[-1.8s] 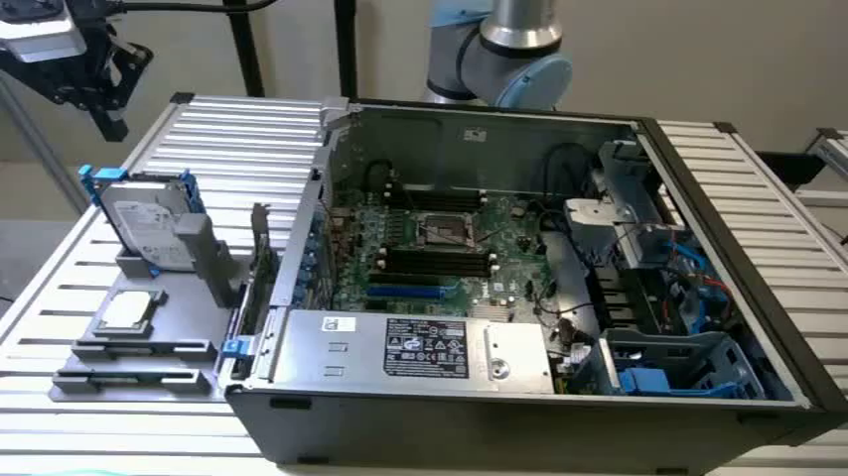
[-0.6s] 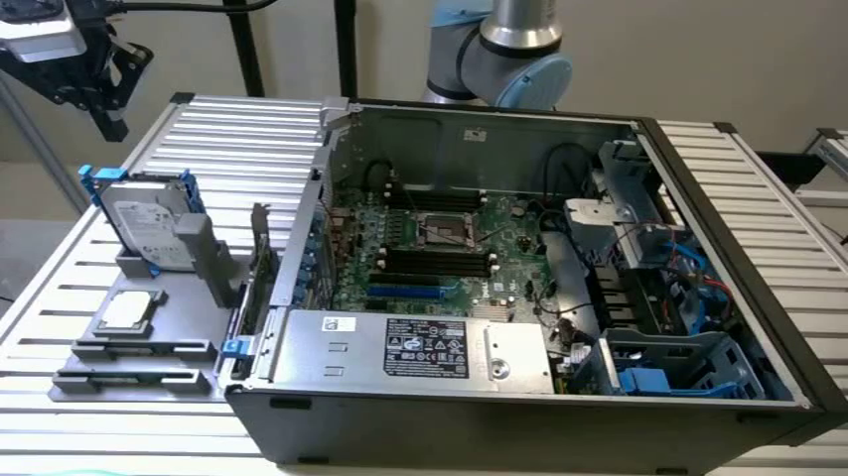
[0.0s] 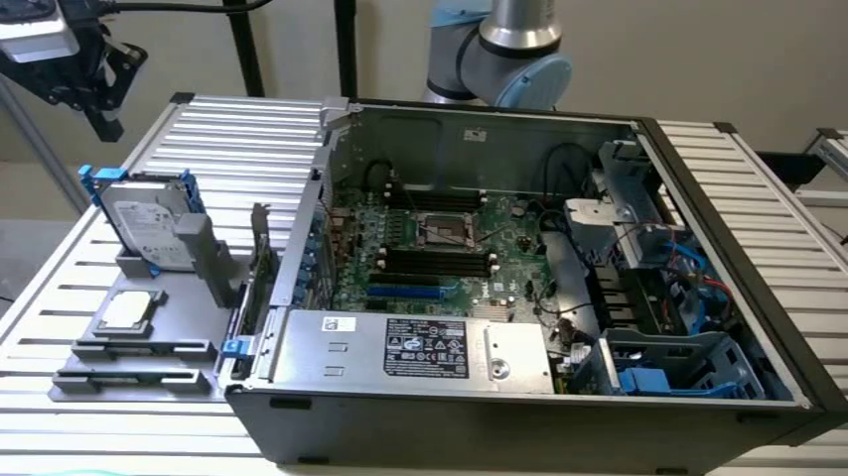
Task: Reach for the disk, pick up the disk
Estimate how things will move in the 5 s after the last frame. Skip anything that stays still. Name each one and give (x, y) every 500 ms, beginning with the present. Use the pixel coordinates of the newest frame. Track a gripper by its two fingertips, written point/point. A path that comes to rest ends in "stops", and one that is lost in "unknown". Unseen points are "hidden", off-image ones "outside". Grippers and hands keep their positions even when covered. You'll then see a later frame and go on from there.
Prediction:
gripper: (111, 138)/(110, 138) (99, 140)/(99, 140) (93, 141)/(93, 141) stops

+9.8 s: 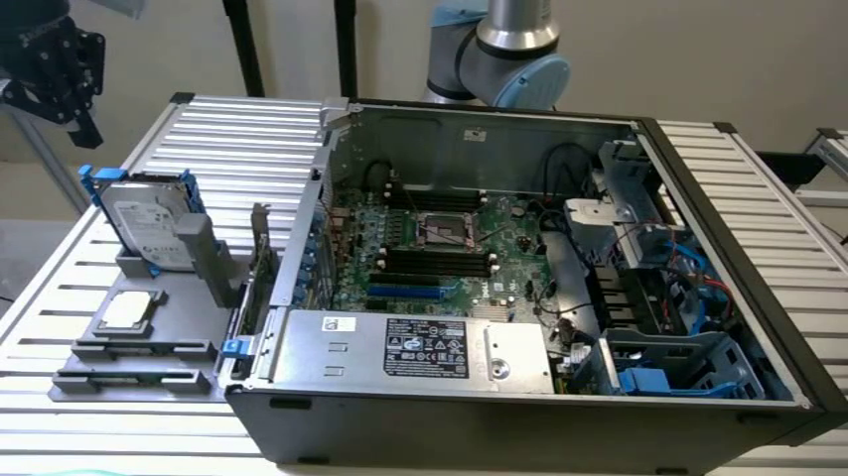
gripper: (91, 145)/(91, 145) (96, 143)/(95, 143) (97, 142)/(96, 143) (101, 139)/(93, 147) (108, 134)/(87, 154) (112, 136)/(89, 161) (115, 143)/(94, 168) (118, 149)/(98, 174) (120, 154)/(101, 179) (121, 158)/(104, 183) (123, 162)/(106, 187)

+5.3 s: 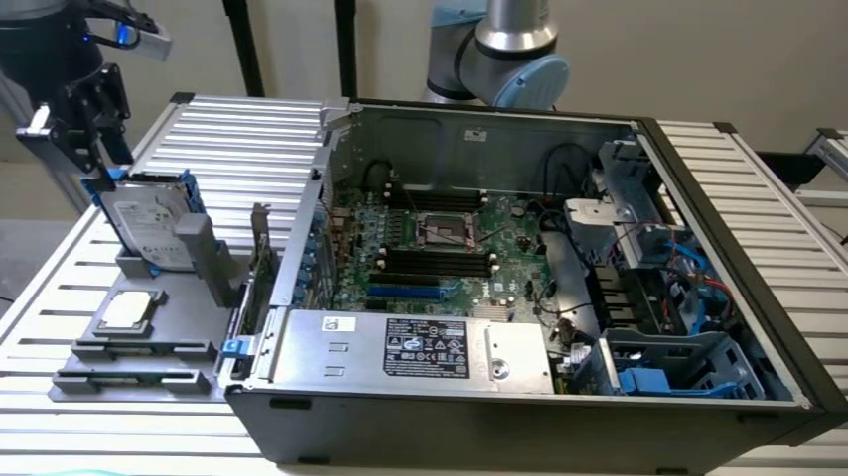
gripper: (124, 165)/(107, 190) (125, 171)/(108, 196) (128, 177)/(112, 202) (129, 180)/(113, 205) (129, 183)/(113, 208) stops

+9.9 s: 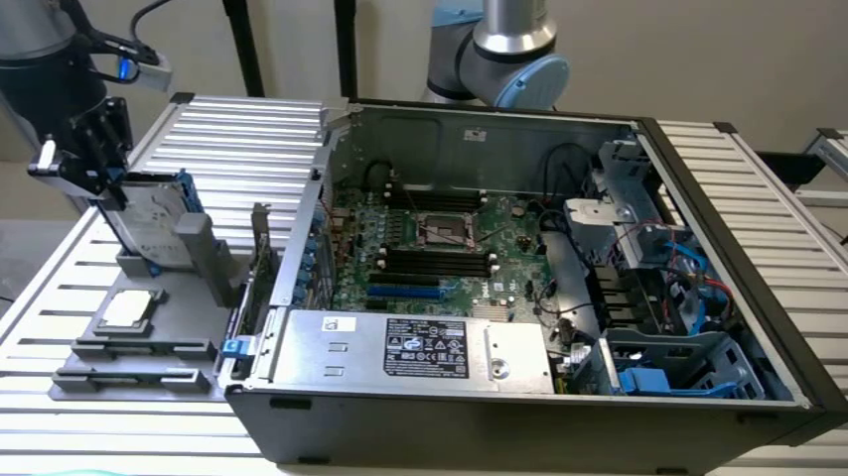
hard disk in blue caddy: (151, 219) (149, 214) (146, 209) (143, 198) (142, 184) (140, 170) (138, 155) (140, 140) (155, 121) (171, 102) (180, 90)
gripper: (126, 194)/(117, 208) (123, 189)/(114, 202) (120, 182)/(110, 196) (115, 173)/(105, 186) (109, 161)/(98, 174) (101, 145)/(90, 158) (97, 126)/(86, 139) (104, 106)/(92, 119) (122, 84)/(111, 97) (138, 64)/(127, 76) (154, 43)/(144, 56)

